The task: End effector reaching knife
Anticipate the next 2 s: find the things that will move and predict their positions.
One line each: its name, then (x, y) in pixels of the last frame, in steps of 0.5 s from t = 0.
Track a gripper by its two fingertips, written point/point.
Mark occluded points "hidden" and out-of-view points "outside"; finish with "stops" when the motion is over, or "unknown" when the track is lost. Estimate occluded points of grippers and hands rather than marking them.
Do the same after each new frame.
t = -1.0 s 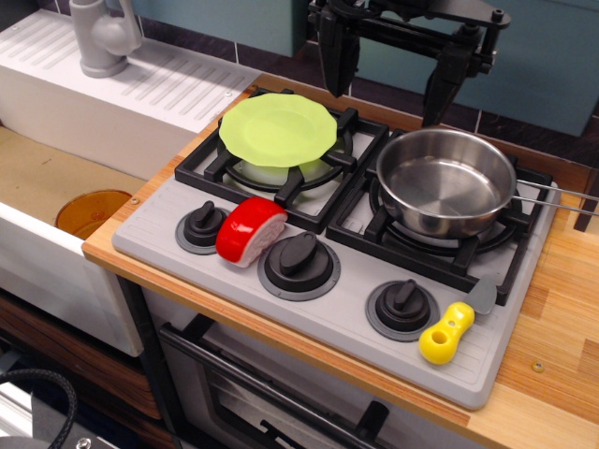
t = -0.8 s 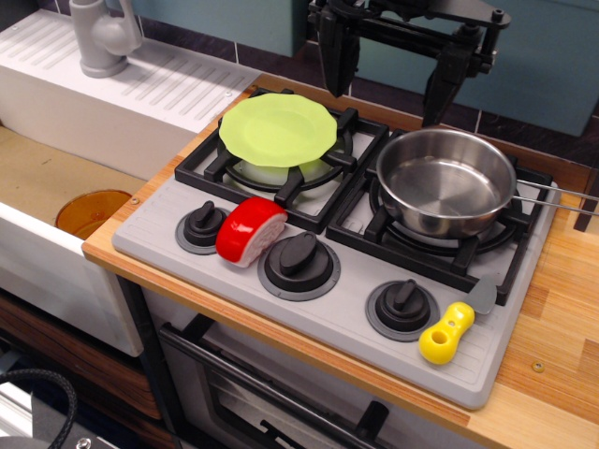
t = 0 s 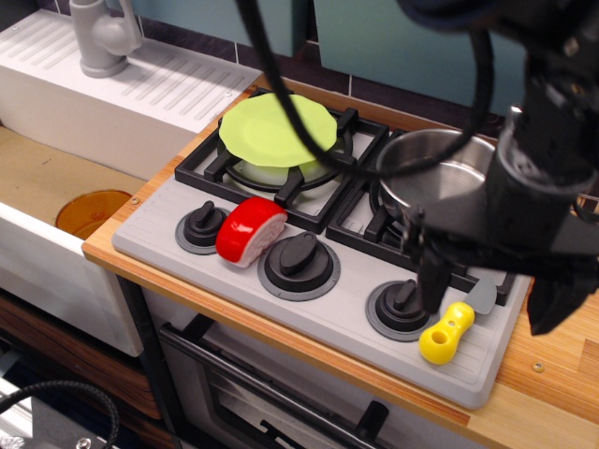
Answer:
black robot gripper: (431, 312)/(537, 334) (432, 347)/(538, 364) (414, 351)/(514, 370) (411, 355)/(505, 373) (418, 366)/(511, 382)

